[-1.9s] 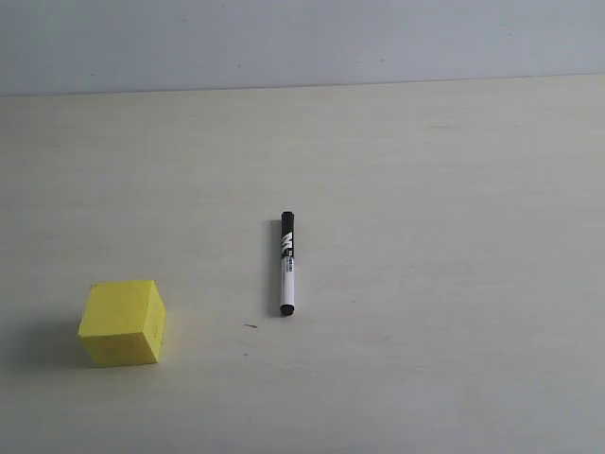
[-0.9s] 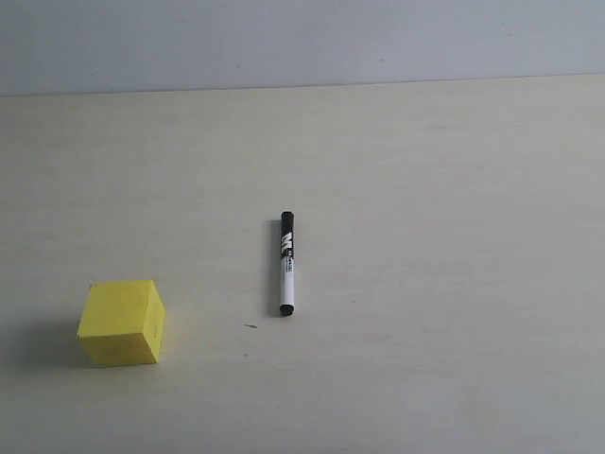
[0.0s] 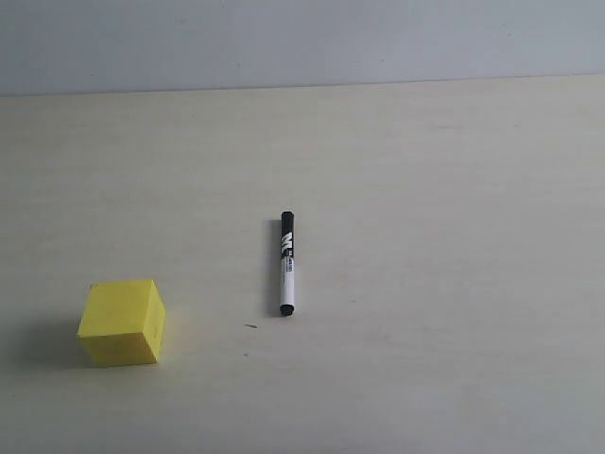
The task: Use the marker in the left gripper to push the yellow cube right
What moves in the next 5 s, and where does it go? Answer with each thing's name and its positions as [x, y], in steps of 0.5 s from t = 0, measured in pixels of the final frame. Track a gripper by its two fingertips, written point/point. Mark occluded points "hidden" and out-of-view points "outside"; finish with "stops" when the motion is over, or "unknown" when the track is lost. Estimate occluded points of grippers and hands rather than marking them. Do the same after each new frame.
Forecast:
black and white marker: [287, 263] [287, 263] [287, 263] [287, 263] [287, 263] [287, 263] [287, 263] [290, 259] [292, 177] [140, 155] [24, 260]
robot's left gripper: outside [156, 141]/[168, 141] [280, 195]/[317, 192] [262, 250]/[308, 251] [265, 276]/[309, 277] [267, 284]/[309, 286] [272, 284]/[303, 285] [279, 285]/[297, 285] [289, 200]/[304, 208] [110, 156]/[120, 173] outside

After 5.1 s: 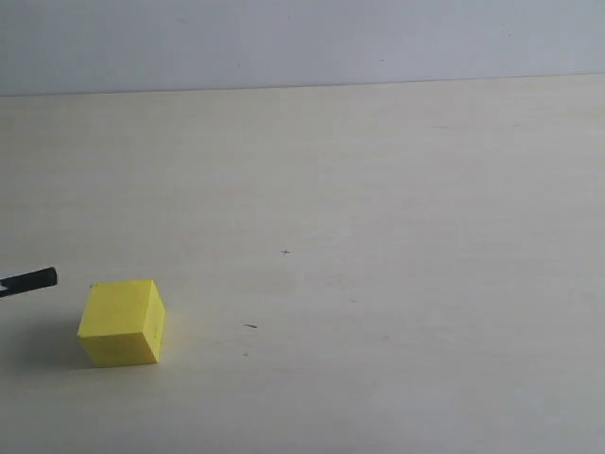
black and white marker: [5, 287] [2, 321] [4, 317] [13, 309] [42, 309] [69, 325] [89, 354] [94, 346] [107, 327] [127, 302] [139, 305]
yellow cube: [122, 323] [122, 323] [122, 323] [128, 324] [160, 327] [186, 331] [200, 336] [201, 336] [216, 335] [265, 332] [283, 333]
robot's left gripper: outside outside outside outside [16, 294]/[8, 314] [47, 313]/[38, 333] [50, 342]/[40, 363] [45, 343]/[39, 364] [94, 321]/[88, 342] [82, 299]/[75, 319] [84, 327]/[77, 346]

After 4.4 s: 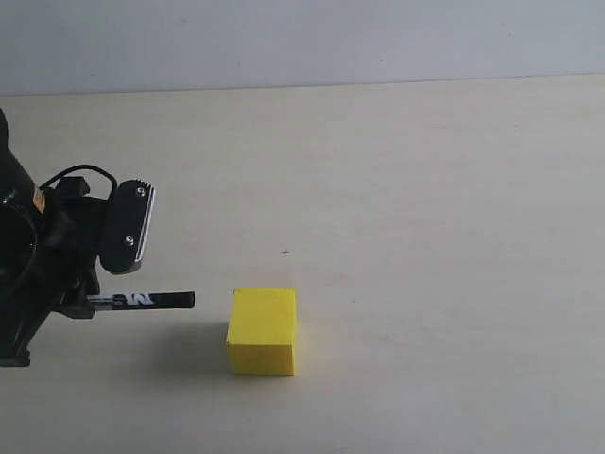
black and white marker: [125, 302] [137, 304] [148, 306] [147, 313] [221, 326] [275, 340] [254, 342] [291, 321] [315, 305] [300, 306] [329, 306]
yellow cube: [262, 332] [279, 333] [297, 334] [311, 335] [340, 337] [379, 334] [393, 332] [420, 325] [440, 320] [440, 320] [458, 322]
robot's left gripper: [89, 298]/[83, 319] [83, 326]/[76, 345] [137, 314]/[131, 334] [113, 308]/[107, 327] [192, 322]/[184, 342] [204, 339]/[199, 360] [215, 341]/[214, 362] [242, 346]/[242, 368] [258, 301]/[259, 321] [263, 298]/[260, 317] [296, 300]/[293, 320]

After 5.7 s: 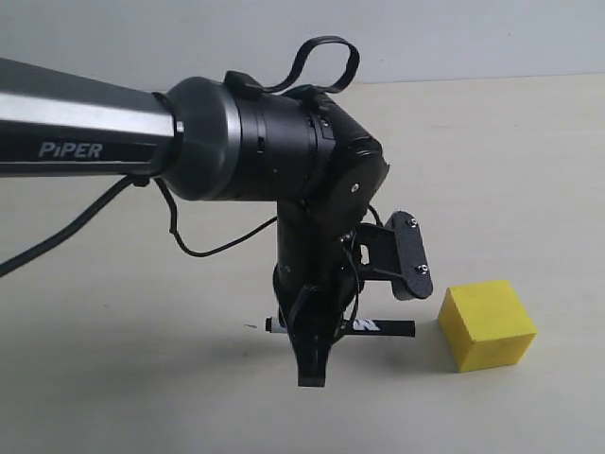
black and white marker: [340, 326] [378, 311] [355, 294] [337, 286] [376, 319] [389, 322] [393, 313] [390, 304] [382, 294] [369, 271] [389, 268]
yellow cube: [487, 325] [505, 324] [505, 324] [505, 324] [505, 324] [513, 325] [523, 327] [531, 327] [536, 327] [539, 327] [542, 327]
robot's left gripper: [308, 320]/[307, 340] [348, 307]/[348, 327] [324, 289]/[324, 309] [299, 280]/[299, 299] [347, 321]/[344, 340] [364, 311]/[361, 330] [355, 315]/[354, 334] [387, 315]/[390, 334] [352, 308]/[355, 327] [339, 236]/[346, 255] [352, 302]/[354, 322]

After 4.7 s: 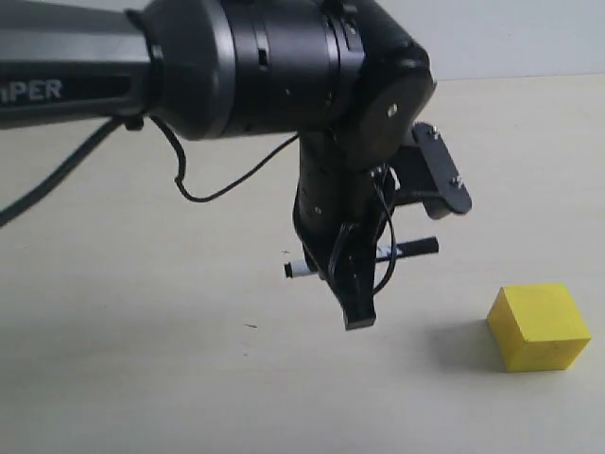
black and white marker: [362, 257] [408, 276] [431, 277] [369, 228] [336, 245] [303, 262] [284, 271] stops
robot's left gripper: [330, 254]/[334, 274] [373, 297]/[374, 317] [412, 287]/[414, 307] [325, 209]/[336, 225] [272, 213]/[291, 216] [274, 277]/[293, 275] [278, 293]/[296, 291] [271, 292]/[304, 290] [269, 283]/[302, 283] [297, 200]/[297, 200] [277, 181]/[278, 182]

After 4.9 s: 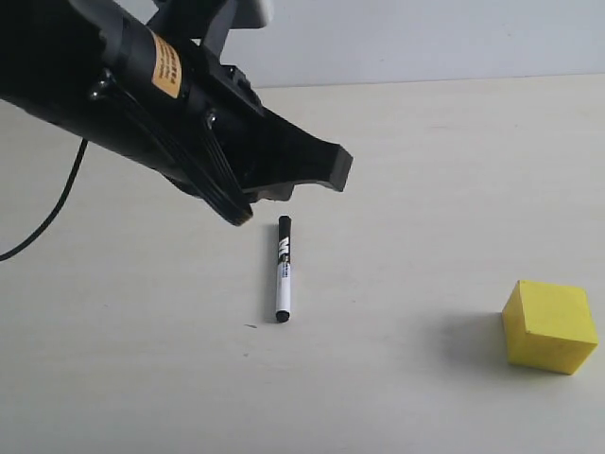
robot's left gripper: [284, 189]/[285, 189] [217, 140]/[218, 140] outside outside outside stops

